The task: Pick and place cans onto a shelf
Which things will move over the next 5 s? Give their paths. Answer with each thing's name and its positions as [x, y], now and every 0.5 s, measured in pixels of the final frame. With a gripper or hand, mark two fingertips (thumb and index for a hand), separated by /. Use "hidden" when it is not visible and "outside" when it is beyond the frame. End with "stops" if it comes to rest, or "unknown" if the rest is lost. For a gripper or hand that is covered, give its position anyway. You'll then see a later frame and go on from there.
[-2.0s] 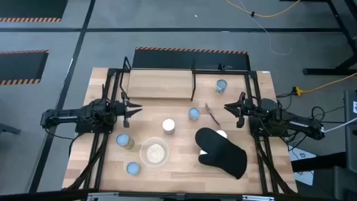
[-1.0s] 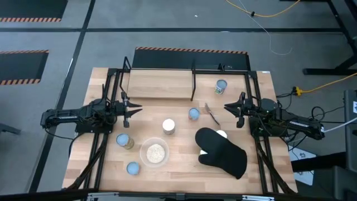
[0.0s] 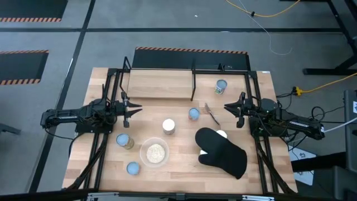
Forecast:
robot's left gripper: [143, 107]/[143, 109] [141, 103]/[142, 106] [140, 99]/[140, 105] [142, 96]/[142, 102] [163, 94]/[164, 101] [174, 104]/[175, 110] [175, 114]/[175, 119] [170, 114]/[171, 120] [167, 116]/[167, 121] [167, 118]/[167, 122] [167, 120]/[167, 120]

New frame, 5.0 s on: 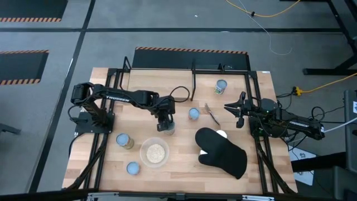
can with silver lid: [169, 127] [170, 126] [180, 114] [183, 90] [182, 74] [180, 70] [180, 72] stops
robot's left gripper: [167, 120]/[167, 120] [171, 118]/[171, 118] [179, 105]/[179, 105] [180, 81]/[180, 81] [177, 60]/[177, 60] [178, 63]/[178, 63] [178, 66]/[178, 66] stops

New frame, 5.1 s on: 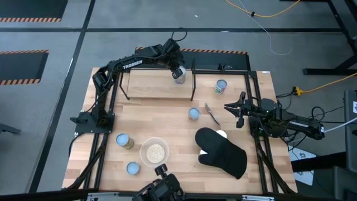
human hand: outside outside outside outside outside outside outside [166, 195]/[168, 187] [164, 195]/[166, 188] [161, 195]/[164, 189] [158, 194]/[163, 187]
robot's left gripper: [179, 66]/[179, 67] [180, 64]/[181, 66] [181, 66]/[182, 69] [180, 68]/[182, 71] [180, 68]/[182, 71] [181, 65]/[182, 69] [186, 65]/[188, 69] [187, 68]/[188, 71] [184, 72]/[185, 75] stops

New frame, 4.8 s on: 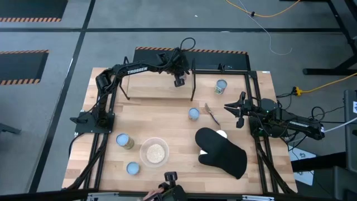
human hand: [160, 195]/[163, 189] [157, 191]/[162, 184] [155, 187]/[162, 180] [157, 187]/[165, 180] [158, 188]/[166, 181] [160, 191]/[167, 184] [164, 194]/[169, 186] [168, 195]/[171, 186] [167, 194]/[170, 185] [166, 194]/[169, 186] [165, 195]/[168, 187]
robot's left gripper: [184, 73]/[184, 73] [184, 76]/[184, 76] [182, 73]/[182, 73] [183, 73]/[183, 75] [184, 73]/[183, 74] [185, 71]/[184, 73] [187, 71]/[187, 73] [190, 69]/[191, 73] [189, 68]/[189, 72] [187, 70]/[188, 73] [186, 72]/[186, 72]

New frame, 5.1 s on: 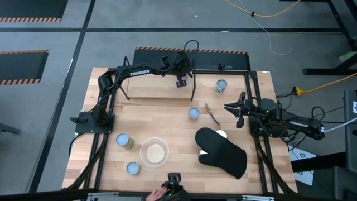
human hand: [165, 195]/[167, 188] [161, 192]/[168, 185] [158, 188]/[166, 182] [158, 188]/[167, 181] outside outside outside outside outside outside outside
robot's left gripper: [186, 71]/[186, 72] [187, 74]/[187, 74] [185, 73]/[185, 73] [185, 72]/[185, 74] [189, 71]/[189, 73] [184, 75]/[183, 77] [173, 93]/[173, 95] [169, 111]/[169, 113] [171, 120]/[171, 122] stops
robot's right gripper: [224, 107]/[224, 105] [224, 107]/[224, 105] [224, 107]/[224, 105] [224, 107]/[224, 105] [224, 107]/[224, 105] [225, 107]/[225, 102] [238, 110]/[236, 103] [233, 128]/[231, 123] [234, 137]/[234, 133] [232, 142]/[232, 137] [229, 144]/[229, 139]

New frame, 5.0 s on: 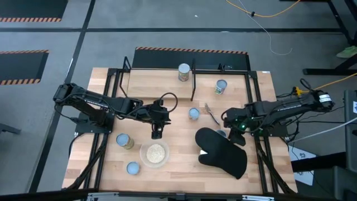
black oven mitt: [222, 152] [222, 152] [222, 152] [221, 151] [221, 143] [231, 133] [240, 104] [247, 101] [246, 107] [244, 115] [244, 115]
robot's right gripper: [229, 144]/[229, 139] [229, 144]/[228, 140] [229, 143]/[229, 142] [229, 143]/[229, 143] [230, 139]/[230, 139] [237, 127]/[237, 127] [252, 99]/[252, 99] [253, 96]/[253, 96] [248, 108]/[248, 108] [248, 111]/[250, 110] [248, 113]/[252, 110]

